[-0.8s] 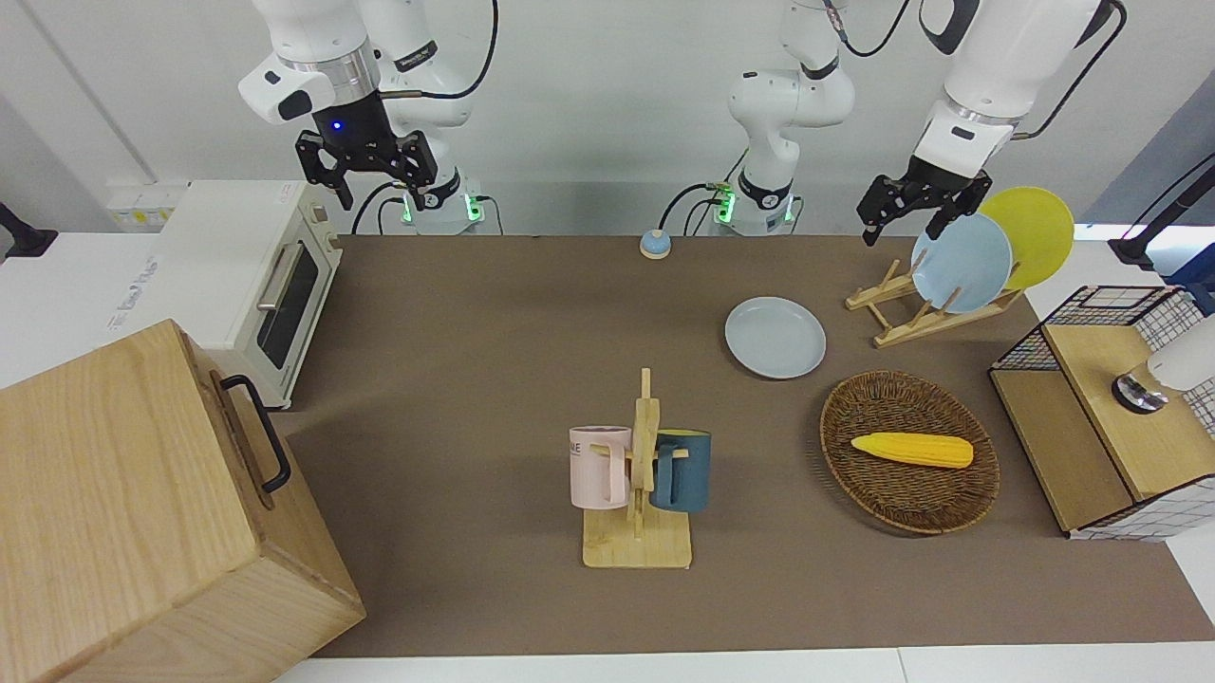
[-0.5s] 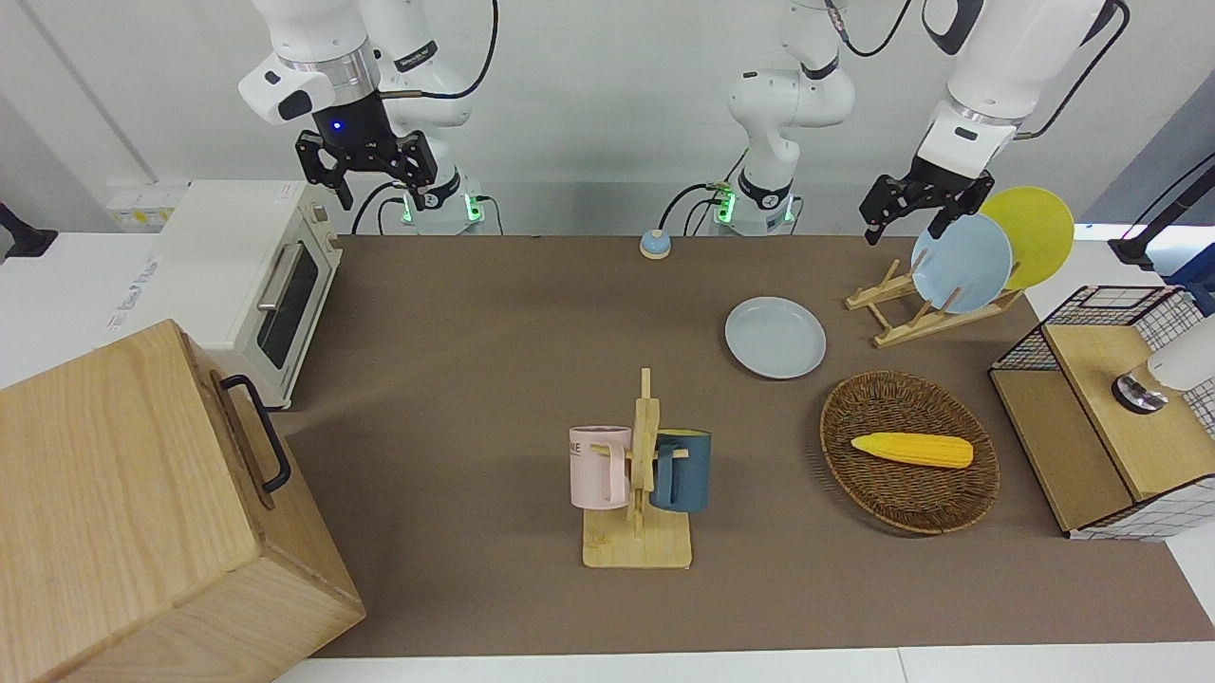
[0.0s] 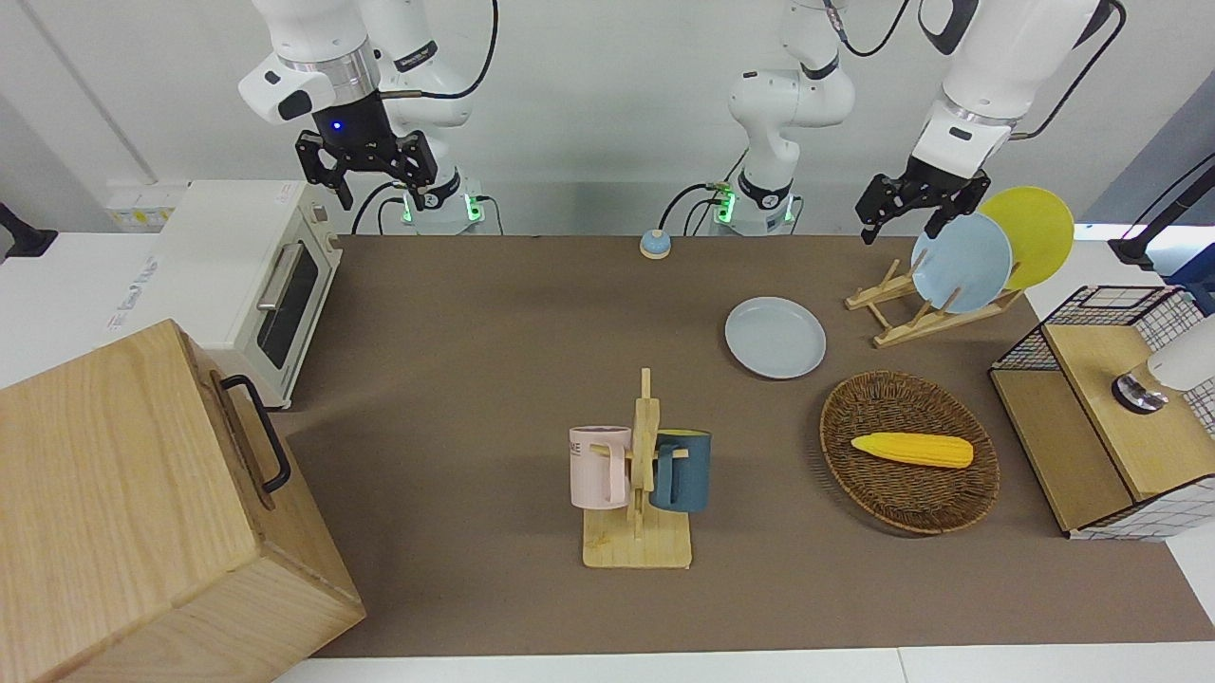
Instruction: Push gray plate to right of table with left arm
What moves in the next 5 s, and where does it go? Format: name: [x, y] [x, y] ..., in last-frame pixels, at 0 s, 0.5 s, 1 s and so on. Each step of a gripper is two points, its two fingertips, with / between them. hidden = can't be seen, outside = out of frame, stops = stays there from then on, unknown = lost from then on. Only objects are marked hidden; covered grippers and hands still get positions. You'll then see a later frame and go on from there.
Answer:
right gripper: [866, 243]/[930, 237] [866, 241]/[928, 235] [862, 243]/[924, 237] [853, 255]/[912, 250] [841, 292]/[896, 285] [827, 318]/[870, 314] [812, 330]/[854, 324] [812, 332]/[842, 327] [811, 333]/[830, 330] [811, 334]/[819, 332] [805, 332]/[812, 332]

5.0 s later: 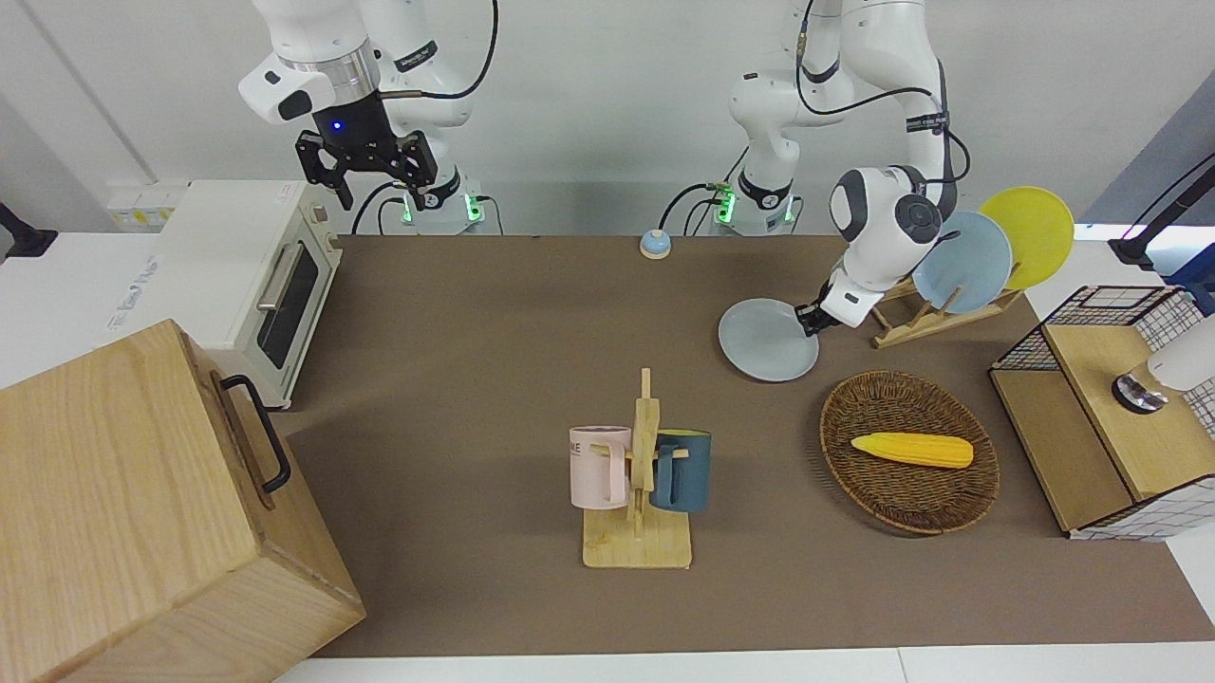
gray plate: [769, 340] [690, 336] [630, 331] [589, 327] [558, 326] [540, 326] stops
right gripper: [805, 332]/[812, 332] [729, 329]/[735, 329] [670, 323]/[676, 325] [629, 319]/[634, 321] [598, 318]/[605, 319] [579, 318]/[587, 320] [602, 317]/[616, 317] [668, 312]/[698, 309] [735, 307]/[780, 301] [792, 295]/[845, 287] [842, 277]/[898, 268]

